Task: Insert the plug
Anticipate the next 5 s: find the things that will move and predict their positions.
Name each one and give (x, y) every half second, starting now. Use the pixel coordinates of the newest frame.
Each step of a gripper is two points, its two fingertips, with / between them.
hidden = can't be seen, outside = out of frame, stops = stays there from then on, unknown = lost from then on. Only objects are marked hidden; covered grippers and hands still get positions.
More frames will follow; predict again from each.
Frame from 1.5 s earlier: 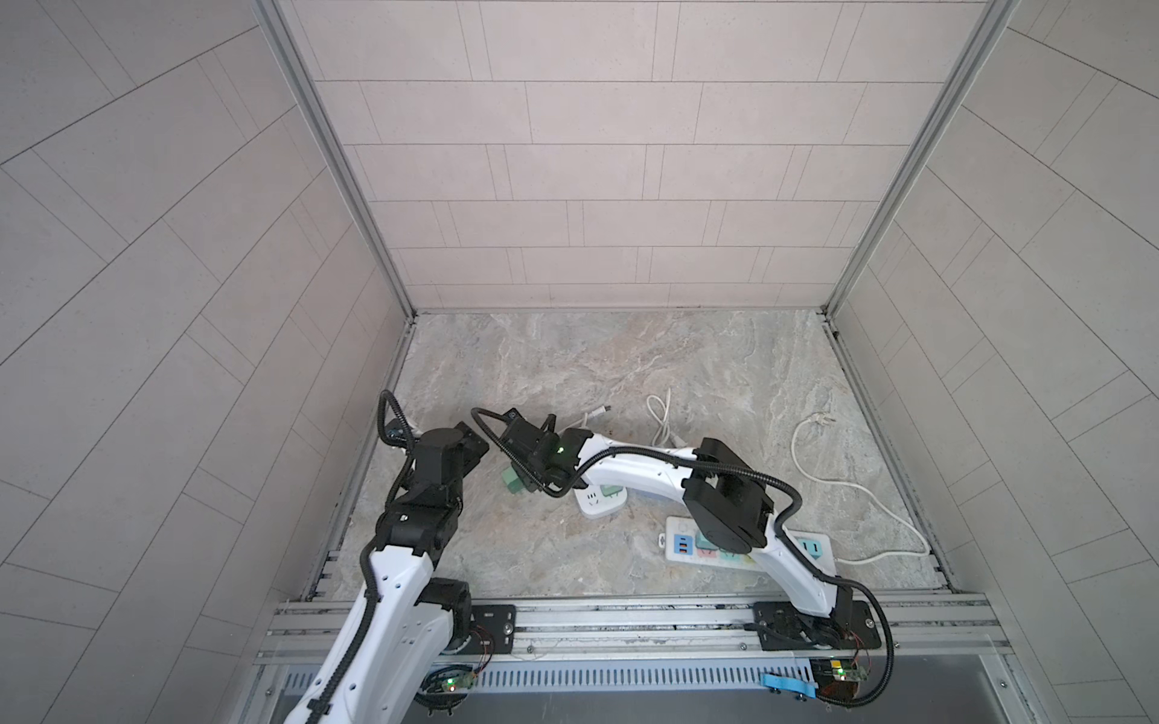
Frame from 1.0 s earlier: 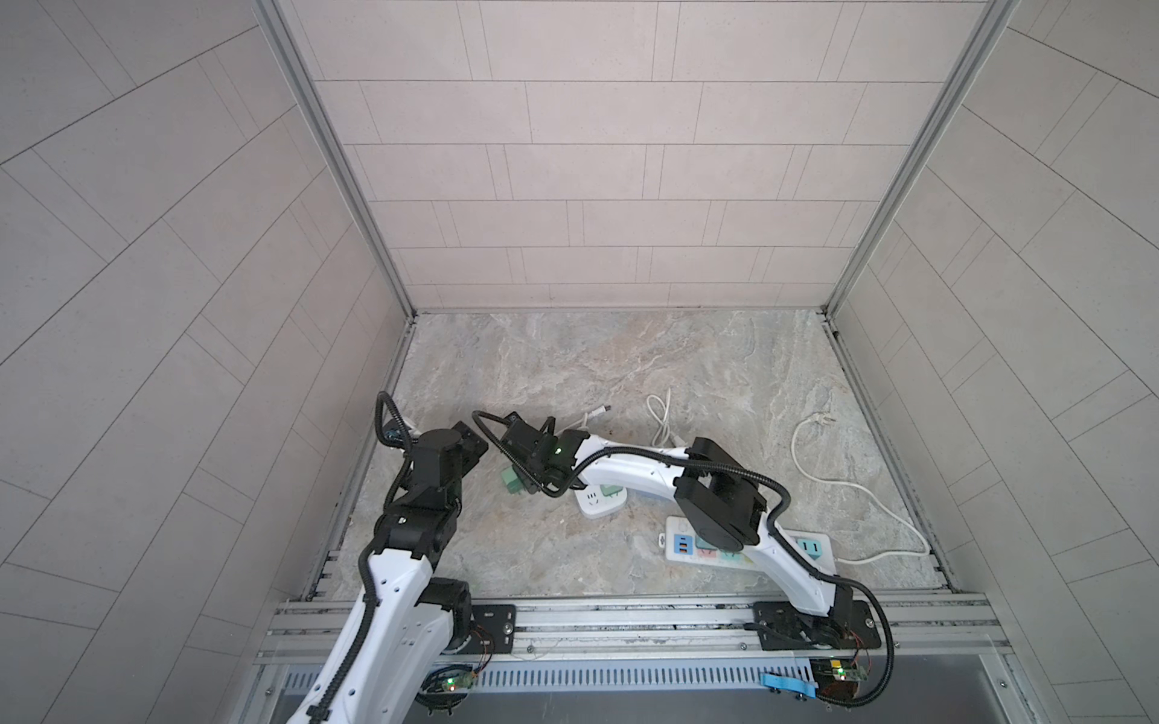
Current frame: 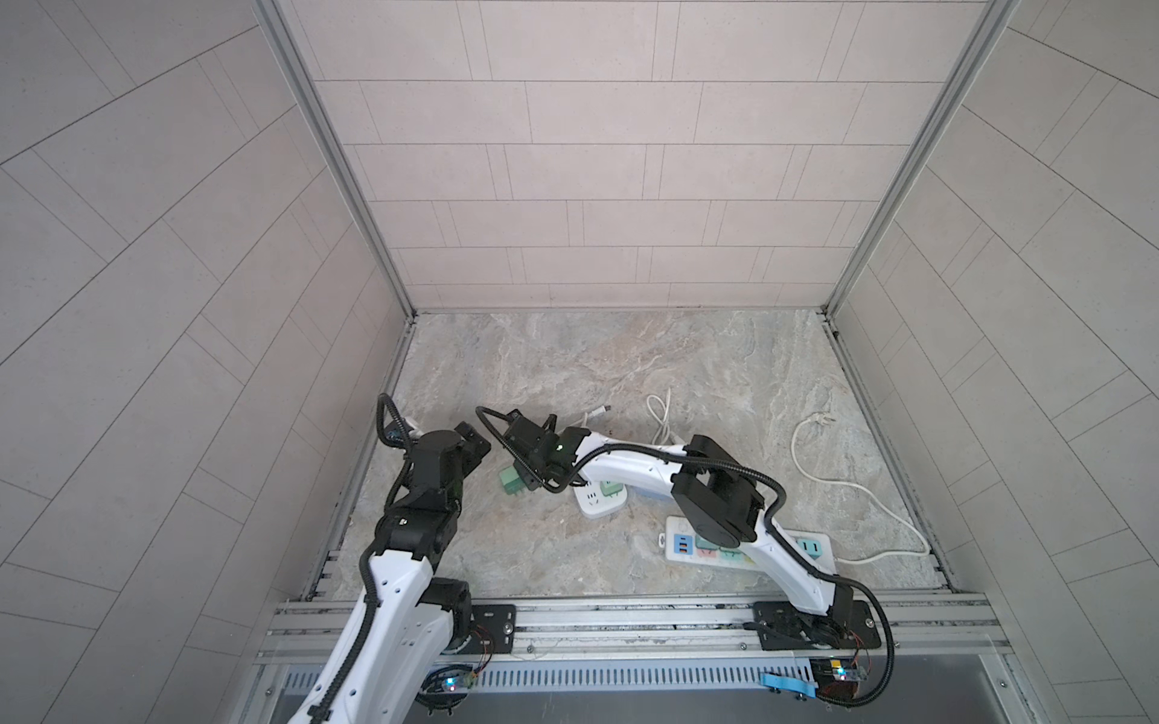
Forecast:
teal plug adapter: hidden hidden (659, 445) (665, 471) (651, 474) (639, 476) (640, 476) (642, 476) (634, 469) (621, 458) hidden
left gripper: (465, 424)/(424, 436) (502, 418)/(464, 428) (538, 413)/(505, 420) (599, 440)/(575, 426) (622, 461)/(604, 439) (643, 479)/(631, 451) (649, 481)/(641, 458) (650, 481)/(644, 462) (645, 474)/(638, 458) (623, 459)/(612, 448) (587, 447)/(572, 440)
right gripper: (520, 476)/(532, 460) (583, 462)/(600, 448) (646, 447)/(668, 436) (656, 480)/(671, 460) (640, 483)/(652, 461) (627, 485)/(636, 462) (627, 485)/(636, 462) (630, 487)/(638, 460) (633, 489)/(649, 450) (662, 470)/(694, 430) (728, 418)/(773, 411)

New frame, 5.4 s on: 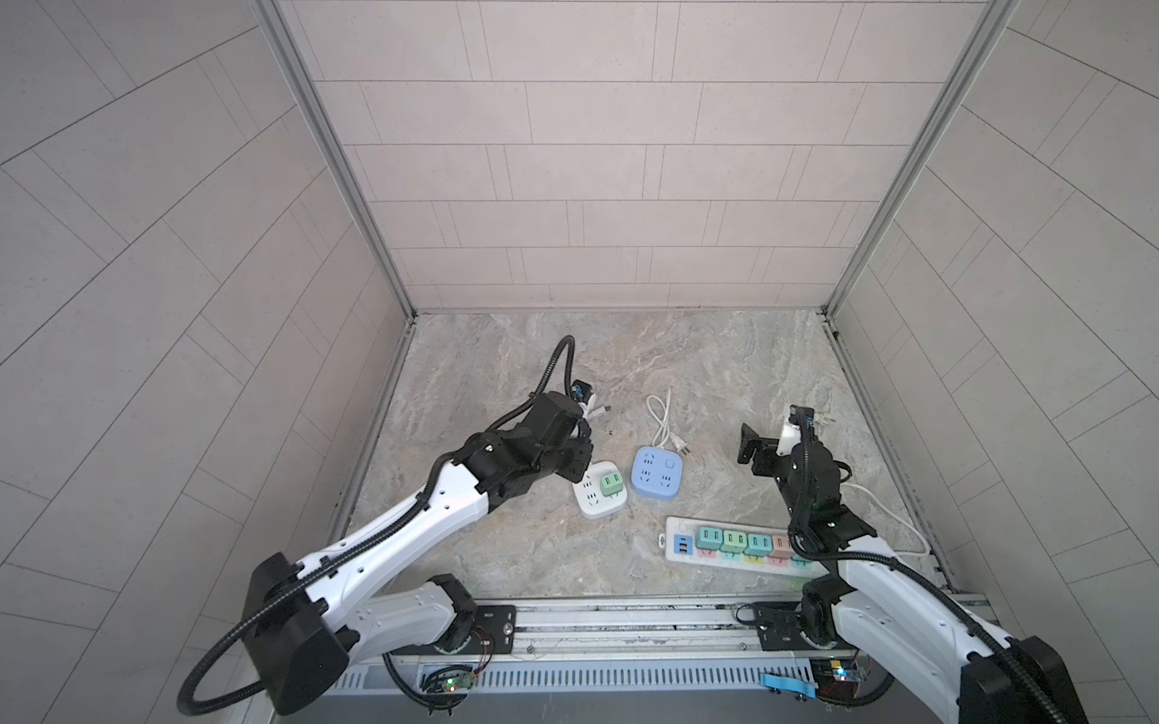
white square power socket: (599, 489) (599, 489) (599, 489) (600, 489) (601, 489) (602, 489) (600, 485) (584, 465) (573, 454) stops
left gripper: (590, 460)/(578, 451) (596, 481)/(581, 474) (598, 492)/(585, 481) (598, 495)/(586, 482) (598, 497)/(586, 483) (598, 497)/(587, 483) (597, 492)/(586, 479) (582, 473)/(571, 460) (577, 460)/(556, 444) (558, 439)/(519, 431) (517, 419)/(472, 428)
right gripper: (744, 424)/(790, 424) (742, 424)/(790, 424) (741, 424)/(790, 424) (741, 424)/(790, 424) (741, 424)/(790, 424) (740, 424)/(789, 424) (739, 424)/(788, 424) (739, 424)/(788, 424) (739, 424)/(788, 424) (736, 425)/(784, 424) (722, 432)/(768, 428)

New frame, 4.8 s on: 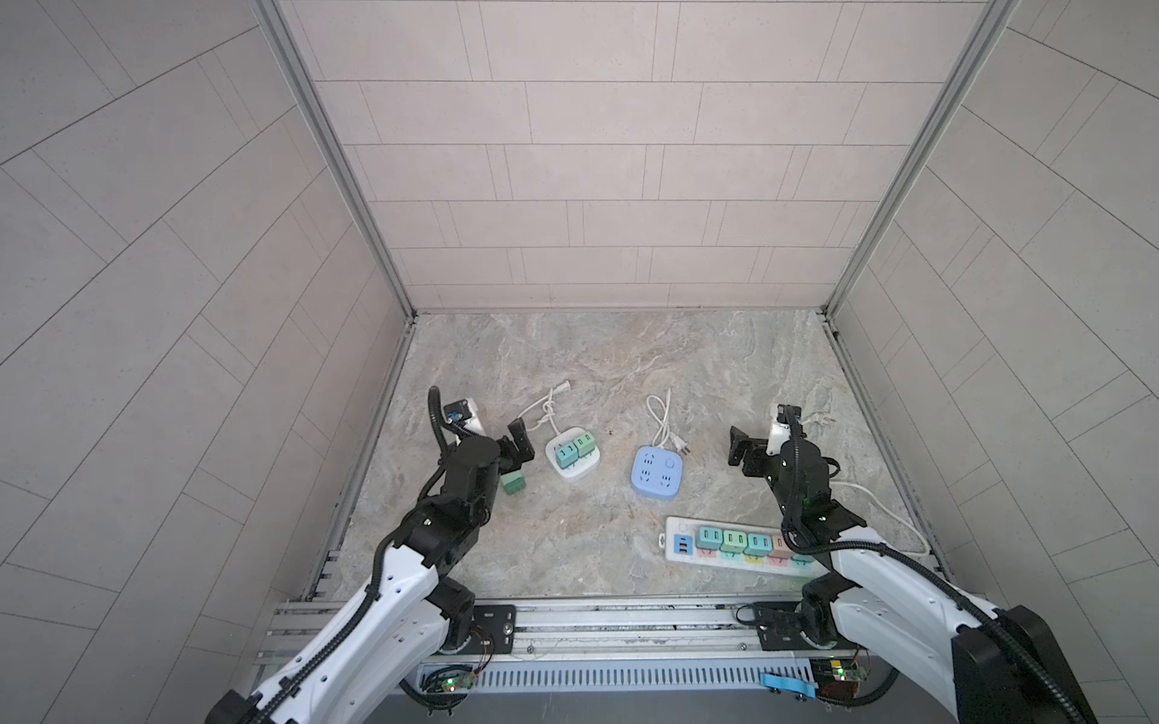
left gripper: (520, 420)/(474, 425) (512, 417)/(469, 431) (504, 414)/(463, 436) (498, 413)/(459, 440) (480, 424)/(443, 448) (447, 441)/(420, 466) (435, 446)/(414, 475) (433, 446)/(412, 476) (430, 447)/(410, 477) (440, 440)/(413, 471) (461, 429)/(426, 459)
right gripper: (732, 427)/(779, 425) (709, 440)/(753, 432) (686, 454)/(727, 438) (665, 460)/(704, 439) (620, 467)/(657, 443) (545, 488)/(576, 458) (506, 497)/(534, 467) (504, 494)/(528, 469) (502, 492)/(522, 470) (504, 491)/(520, 472) (512, 493)/(528, 475)

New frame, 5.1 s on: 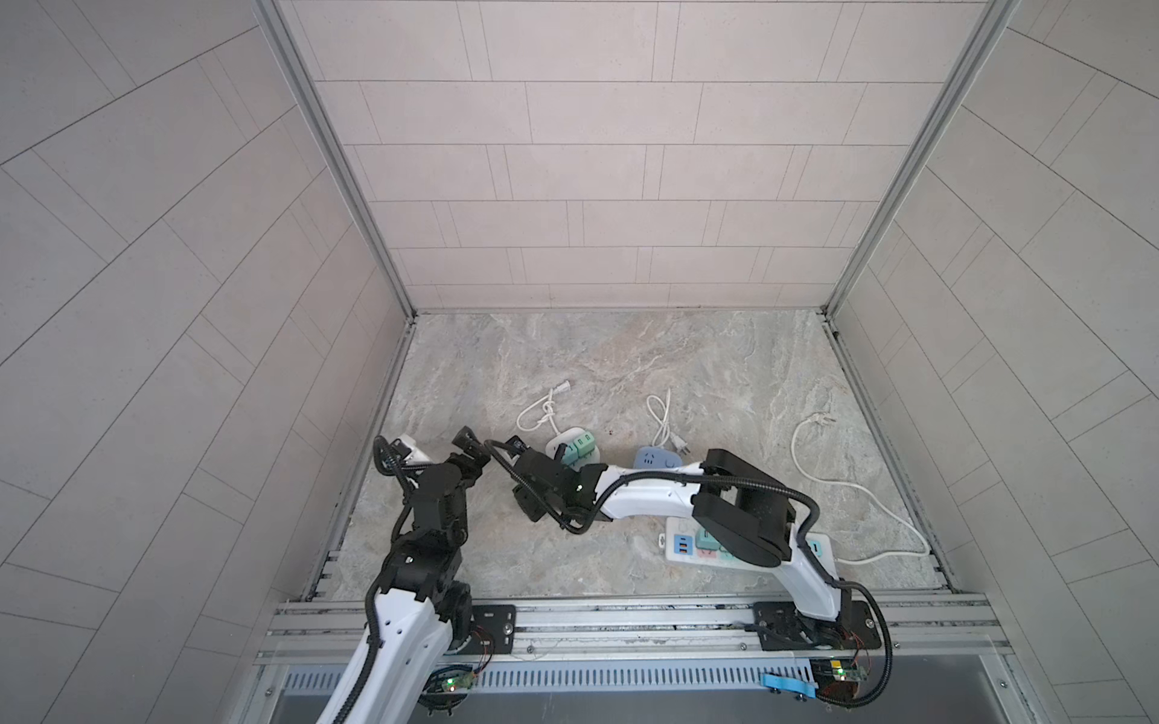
green plug adapter: (522, 485) (569, 472) (633, 456) (675, 453) (665, 480) (648, 476) stops
left gripper: (465, 427)/(429, 456) (518, 420)/(480, 436) (570, 427)/(540, 425) (632, 456)/(605, 433) (652, 478)/(634, 449) (654, 489)/(645, 458) (657, 489)/(650, 460) stops
right gripper: (514, 494)/(531, 476) (560, 480)/(578, 463) (622, 462)/(642, 447) (665, 458)/(685, 445) (654, 491)/(665, 463) (641, 489)/(648, 462) (641, 489)/(648, 462) (641, 489)/(648, 462) (642, 489)/(649, 462) (648, 490)/(655, 462) (654, 485)/(667, 450)

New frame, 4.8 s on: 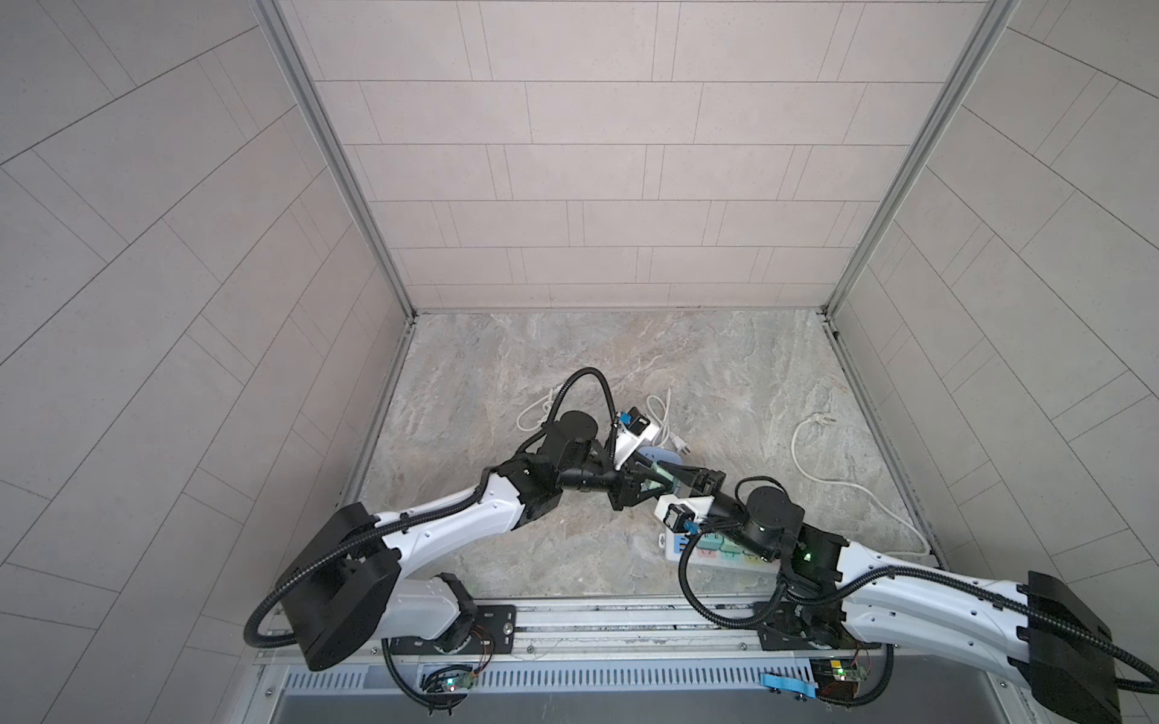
green plug adapter: (659, 476) (640, 469) (618, 461) (609, 458) (626, 462) hidden hidden hidden hidden hidden hidden
left gripper: (672, 485)/(665, 469) (653, 479)/(641, 462) (630, 472)/(614, 454) (621, 467)/(603, 453) (631, 473)/(619, 457) (639, 478)/(631, 462) (645, 483)/(641, 467) (651, 485)/(651, 467) (657, 485)/(659, 467) stops
right gripper: (650, 492)/(657, 460) (659, 475)/(682, 436) (679, 447)/(719, 409) (763, 427)/(815, 419) (792, 431)/(851, 435) (791, 434)/(850, 437) (786, 436)/(844, 436) stops

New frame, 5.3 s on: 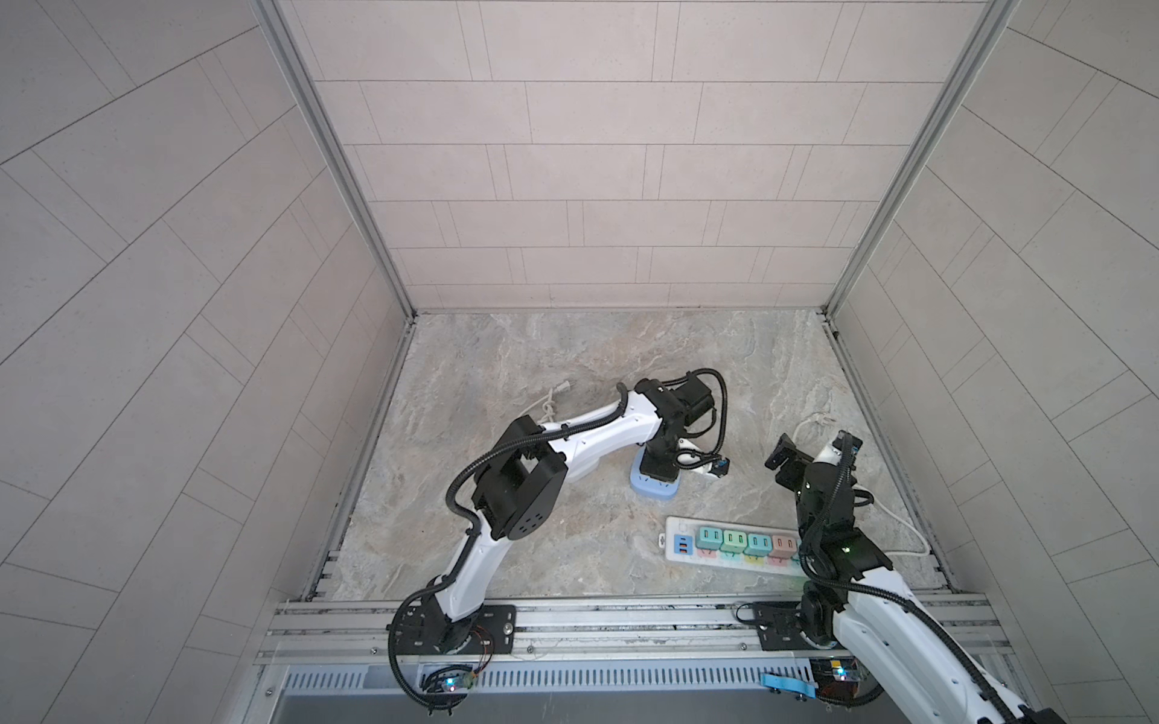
left gripper: (661, 481)/(663, 465) (663, 481)/(665, 465) (663, 481)/(666, 465) (663, 483)/(666, 467) (663, 487)/(668, 466) (653, 485)/(652, 446) (601, 422)/(566, 401) (500, 428)/(454, 433) (491, 428)/(447, 433) (492, 413)/(448, 419) (494, 398)/(449, 405)
right gripper: (784, 433)/(840, 431) (784, 433)/(840, 431) (784, 433)/(840, 431) (784, 433)/(840, 431) (784, 433)/(840, 431) (784, 433)/(840, 431) (788, 421)/(844, 419) (789, 389)/(841, 385) (765, 407)/(812, 403) (756, 408)/(802, 404) (748, 405)/(793, 402)

